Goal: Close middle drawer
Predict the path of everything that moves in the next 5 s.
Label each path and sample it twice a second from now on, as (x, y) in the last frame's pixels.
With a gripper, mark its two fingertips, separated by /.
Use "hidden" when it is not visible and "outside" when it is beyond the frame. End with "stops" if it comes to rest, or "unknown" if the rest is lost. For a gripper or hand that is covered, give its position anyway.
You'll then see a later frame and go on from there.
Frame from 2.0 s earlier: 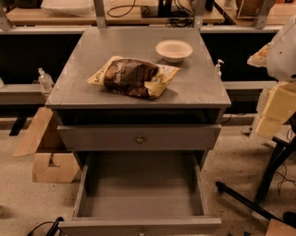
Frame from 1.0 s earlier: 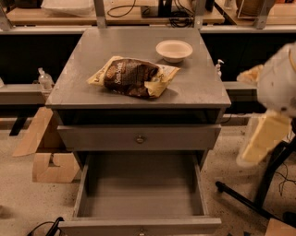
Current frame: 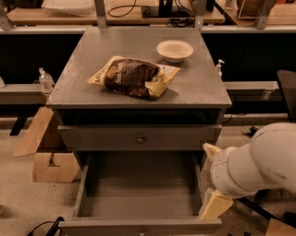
gray wooden drawer: (141, 191) (141, 191) (141, 191) (141, 191) (141, 191) (141, 191) (141, 191) (141, 191) (141, 189) (141, 185) (141, 180)
robot gripper: (204, 146)/(203, 219) (205, 145)/(199, 218) (199, 153)/(194, 226) (181, 207)/(178, 234) outside outside outside (164, 234)/(164, 234) (163, 234)/(163, 234) (162, 231)/(162, 233) (162, 222)/(162, 225)

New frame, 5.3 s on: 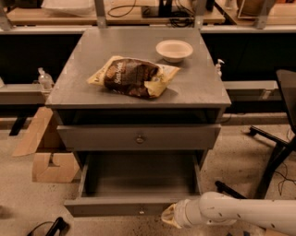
gray wooden drawer: (141, 177) (141, 172) (141, 165) (141, 159) (141, 157) (141, 153) (141, 151) stops
robot gripper: (162, 215)/(162, 219) (161, 207)/(161, 211) (160, 199)/(160, 202) (159, 189)/(159, 193) (156, 180)/(156, 183) (156, 177)/(156, 180) (156, 174)/(155, 178) (157, 170)/(155, 183) (158, 168)/(154, 201) (157, 171)/(153, 192) (160, 180)/(158, 191)

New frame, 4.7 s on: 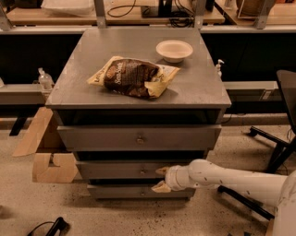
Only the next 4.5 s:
robot gripper: (156, 171)/(152, 189) (162, 185)/(160, 192) (170, 194)/(170, 197) (181, 192)/(181, 196) (182, 191)/(182, 195) (191, 189)/(191, 193) (216, 183)/(216, 188) (244, 179)/(243, 183) (255, 176)/(254, 181) (244, 178)/(243, 182)

